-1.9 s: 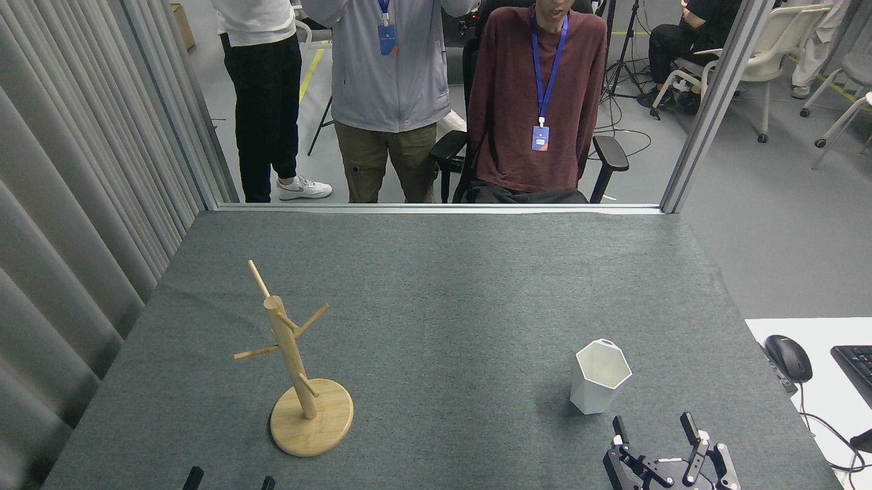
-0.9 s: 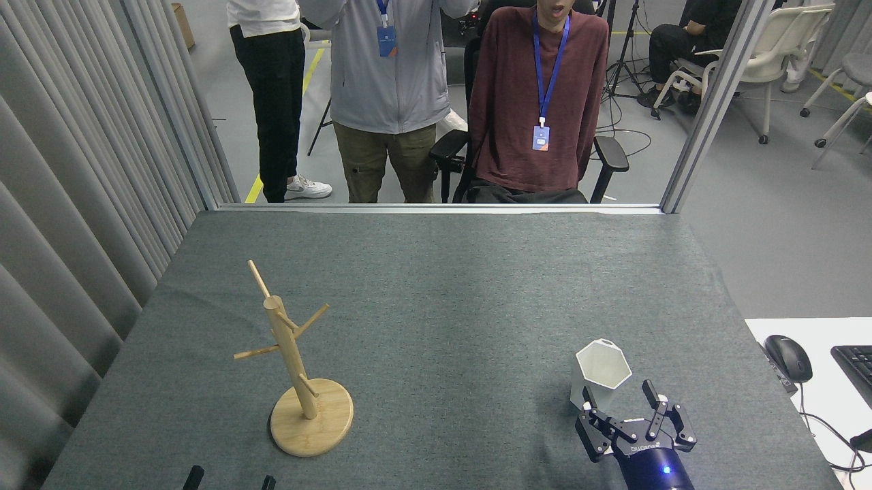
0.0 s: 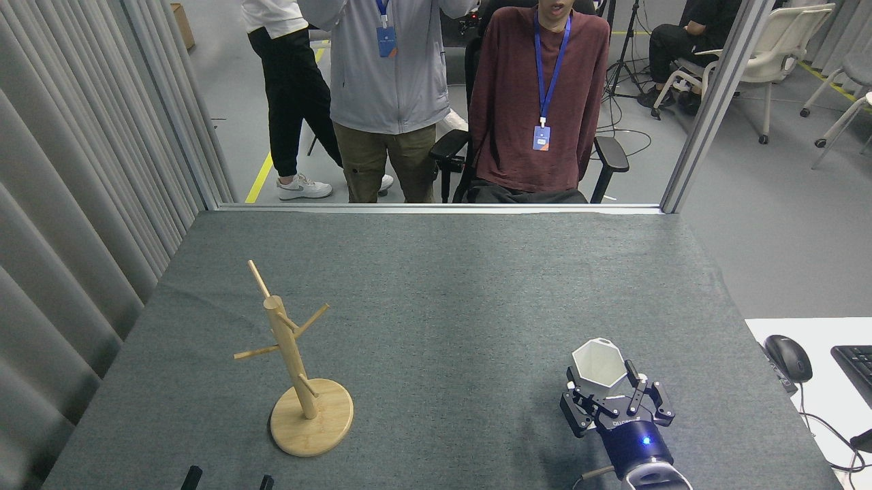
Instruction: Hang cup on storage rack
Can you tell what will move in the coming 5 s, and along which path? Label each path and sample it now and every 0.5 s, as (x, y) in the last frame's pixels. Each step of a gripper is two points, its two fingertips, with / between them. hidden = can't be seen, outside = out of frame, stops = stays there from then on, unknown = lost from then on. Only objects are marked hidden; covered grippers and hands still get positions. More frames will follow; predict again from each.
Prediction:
white hexagonal cup: (597, 376) (598, 376) (592, 373) (602, 359) (610, 346) (586, 349) (499, 366) (437, 397) (419, 423) (417, 441) (412, 457)
robot's left gripper: (199, 466)/(266, 473) (200, 466)/(266, 473) (200, 466)/(266, 473) (212, 464)/(276, 475) (333, 440)/(388, 474) (394, 442)/(446, 488) stops
robot's right gripper: (621, 362)/(570, 370) (618, 361)/(568, 368) (600, 360)/(572, 364) (614, 331)/(583, 338) (621, 327)/(589, 334) (597, 336)/(565, 344) (499, 348)/(467, 363) (445, 380)/(411, 402) (418, 406)/(383, 431) (425, 426)/(390, 453) (416, 443)/(381, 472)

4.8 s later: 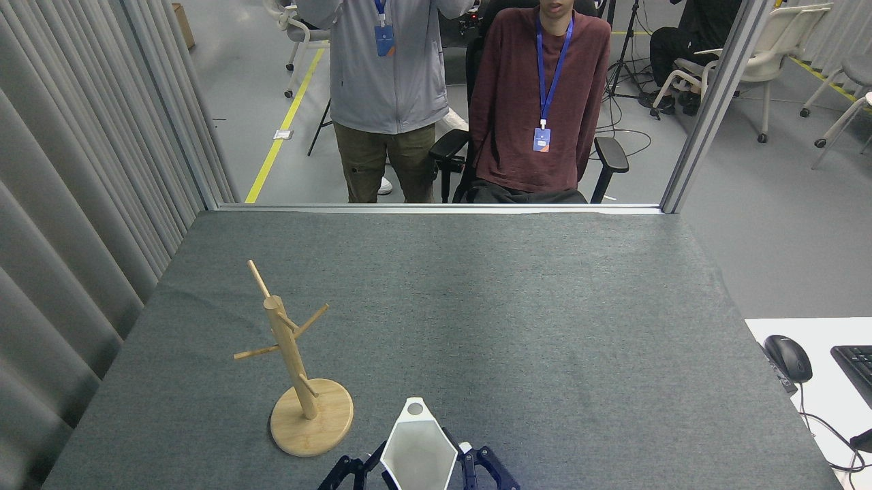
white hexagonal cup: (418, 452) (403, 465) (399, 467) (401, 463) (401, 461) (399, 460) (399, 460) (399, 460) (396, 458) (358, 447) (269, 436)
robot's left gripper: (395, 443)/(446, 489) (393, 445)/outside (392, 442)/(444, 488) (409, 444)/(434, 465) (421, 451)/(426, 456) (421, 451)/(427, 456) (421, 450)/(427, 456) (421, 448)/(428, 454) (419, 448)/(425, 455) (382, 431)/(388, 436) (295, 418)/(302, 421)
robot's right gripper: (424, 434)/(389, 462) (410, 448)/(374, 478) (405, 450)/(370, 480) (406, 448)/(370, 478) (415, 445)/(365, 487) (425, 441)/outside (428, 443)/outside (434, 452)/outside (519, 392)/(444, 423) (612, 409)/(555, 416) (625, 415)/(569, 424)

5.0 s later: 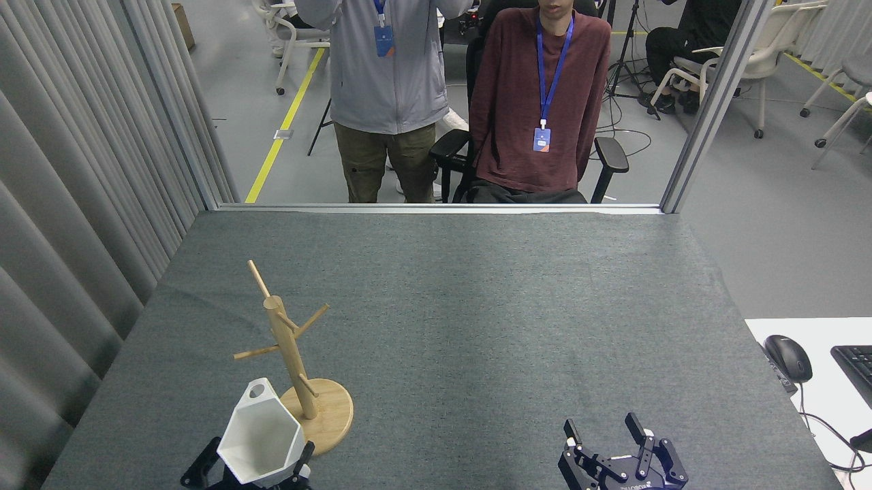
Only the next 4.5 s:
white hexagonal cup: (263, 436) (217, 417) (217, 393) (228, 382) (249, 383) (272, 389) (275, 393) (285, 401) stops
robot's left gripper: (290, 417)/(297, 420) (230, 403)/(236, 406) (223, 377)/(230, 380) (235, 363)/(242, 367) (275, 366)/(282, 371) (266, 360)/(317, 398) (263, 359)/(316, 397) (260, 390)/(312, 430) (253, 415)/(305, 455) (115, 428)/(188, 442)
robot's right gripper: (625, 415)/(569, 423) (622, 413)/(566, 421) (620, 413)/(564, 421) (618, 413)/(562, 421) (615, 413)/(559, 421) (614, 413)/(558, 421) (610, 413)/(555, 420) (603, 404)/(548, 411) (595, 397)/(540, 404) (601, 402)/(543, 416)

